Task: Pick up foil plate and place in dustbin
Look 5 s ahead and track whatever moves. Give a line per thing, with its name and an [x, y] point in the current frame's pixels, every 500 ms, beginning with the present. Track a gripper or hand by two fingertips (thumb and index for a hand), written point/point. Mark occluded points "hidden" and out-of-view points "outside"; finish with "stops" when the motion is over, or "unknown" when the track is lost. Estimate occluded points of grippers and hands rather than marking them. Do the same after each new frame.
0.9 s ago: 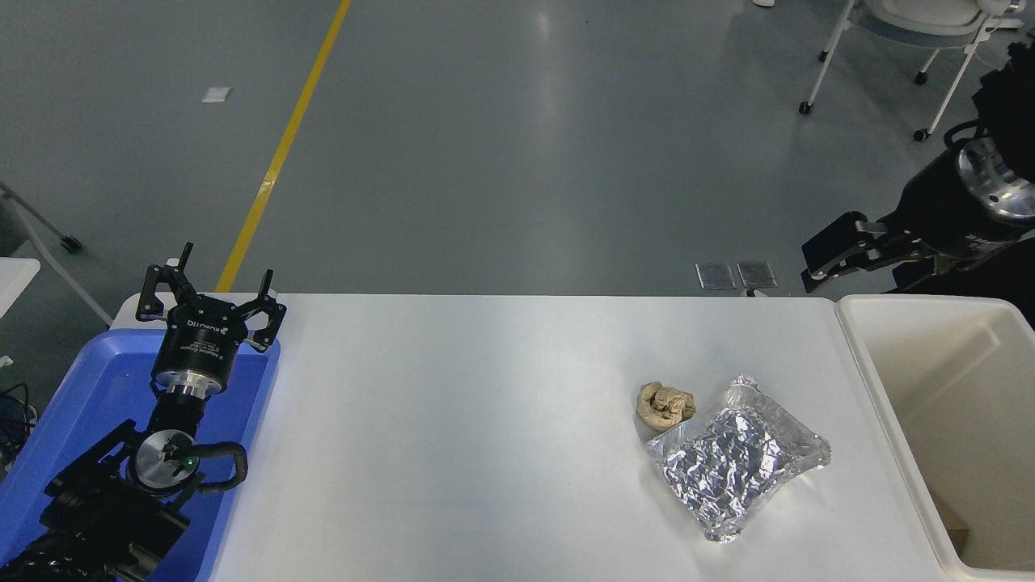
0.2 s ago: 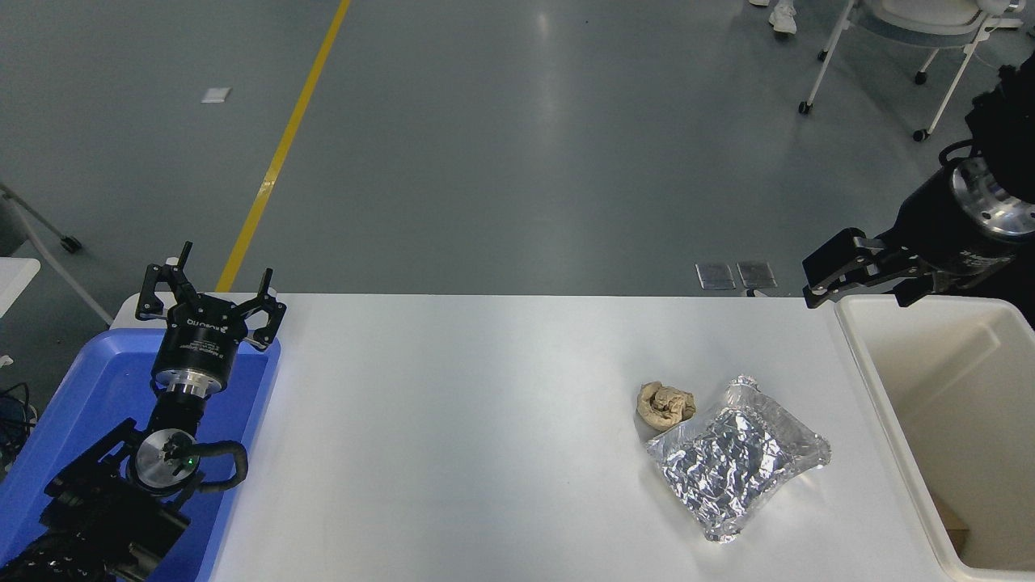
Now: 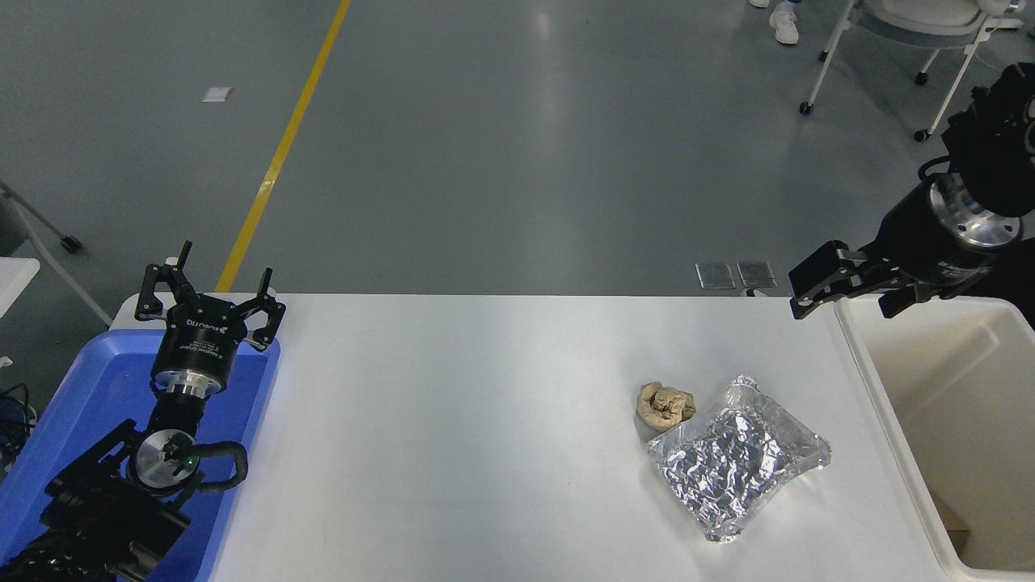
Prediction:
crumpled aluminium foil plate: [736, 458] [736, 458] [736, 458] [738, 453] [749, 430] [788, 406] [812, 334] [813, 262] [835, 252] [940, 287] [1010, 330]
crumpled brown paper ball: [665, 406] [665, 406] [665, 406] [664, 399] [659, 362] [664, 352] stops
robot's right gripper: [802, 314]/[885, 313] [761, 365]/[836, 367] [764, 413]/[831, 412] [775, 425]/[804, 425] [794, 413]/[794, 413] [857, 398]/[857, 398] [911, 315]/[911, 315] [909, 238]/[909, 238] [916, 226]/[916, 226] outside outside

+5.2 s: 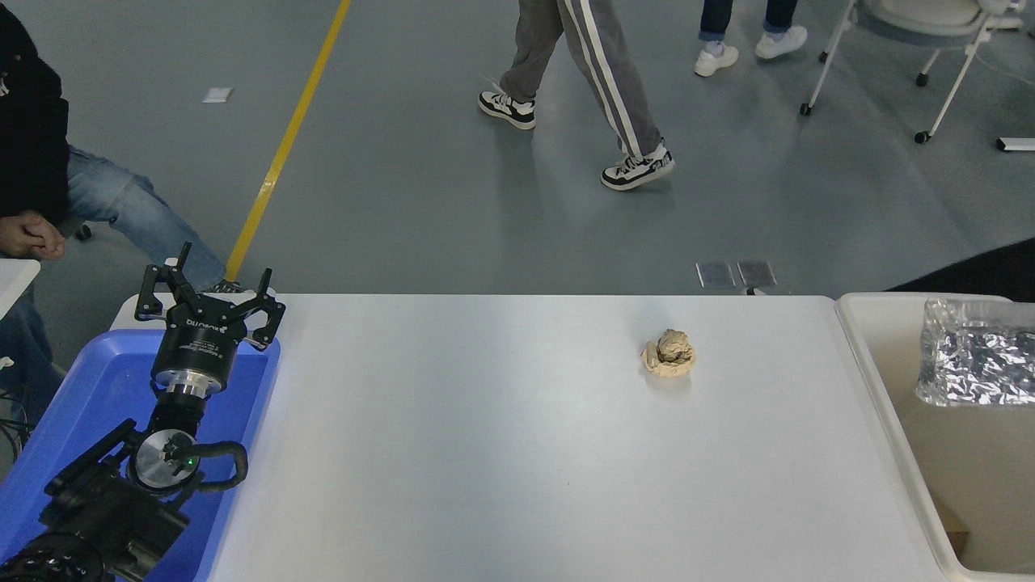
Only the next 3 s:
crumpled aluminium foil plate: [1016, 354] [961, 471] hidden hidden hidden hidden hidden
human hand on the left: [40, 239]/[44, 254] [101, 212]/[106, 239] [103, 202]/[111, 235] [118, 206]/[124, 236] stops
human hand on the right: [49, 228]/[58, 247] [113, 218]/[127, 239] [118, 209]/[120, 236] [130, 209]/[134, 236] stops
robot's right gripper: outside [1033, 410]/outside [980, 399]/outside [901, 336]/[974, 355] [769, 276]/[835, 302] [682, 292]/[756, 309] [742, 311]/[828, 308]

